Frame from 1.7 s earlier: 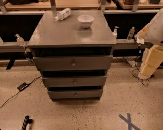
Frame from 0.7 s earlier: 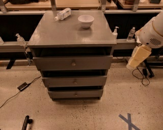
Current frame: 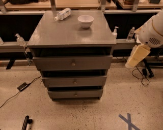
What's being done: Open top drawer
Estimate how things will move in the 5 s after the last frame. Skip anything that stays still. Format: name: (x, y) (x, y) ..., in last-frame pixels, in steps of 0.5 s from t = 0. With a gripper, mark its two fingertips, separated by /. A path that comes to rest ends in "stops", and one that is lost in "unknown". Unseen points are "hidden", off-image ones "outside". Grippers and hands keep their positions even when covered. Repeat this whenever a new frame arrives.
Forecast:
robot gripper: (134, 32)/(127, 67) (129, 32)/(120, 66) (124, 32)/(113, 65) (117, 35)/(106, 67) (108, 41)/(100, 73) (100, 46)/(96, 77) (98, 48)/(95, 77) (97, 50)/(96, 77) (96, 52)/(96, 77) (96, 50)/(96, 74) (96, 50)/(96, 70)

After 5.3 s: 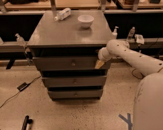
robot gripper: (96, 51)/(96, 68) (95, 54)/(94, 66) (95, 56)/(94, 67) (95, 57)/(94, 68) (95, 58)/(94, 69) (95, 60)/(94, 70) (95, 60)/(94, 70) (95, 59)/(94, 69) (94, 59)/(93, 69) (95, 58)/(96, 73) (97, 58)/(98, 78)

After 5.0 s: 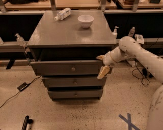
grey drawer with knob: (73, 64) (72, 65) (72, 67) (72, 68) (72, 68) (72, 68) (72, 68) (72, 68) (72, 68) (72, 69) (72, 70)
robot gripper: (97, 58)/(98, 78) (97, 62)/(98, 76) (97, 66)/(98, 74) (97, 66)/(100, 75) (99, 59)/(106, 82) (97, 60)/(103, 76) (94, 62)/(96, 67) (91, 64)/(93, 65) (89, 66)/(90, 67) (91, 68)/(92, 70) (94, 70)/(95, 71)

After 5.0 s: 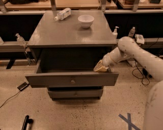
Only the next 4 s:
grey drawer with knob: (72, 70) (72, 72) (72, 73) (72, 73) (72, 73) (72, 74) (72, 75) stops
robot gripper: (94, 70)/(95, 71) (100, 74)/(101, 75) (99, 74)/(100, 76) (96, 73)/(97, 75) (92, 72)/(93, 74) (93, 77)/(95, 78) (95, 81)/(96, 83) (99, 79)/(100, 80) (102, 72)/(103, 73)

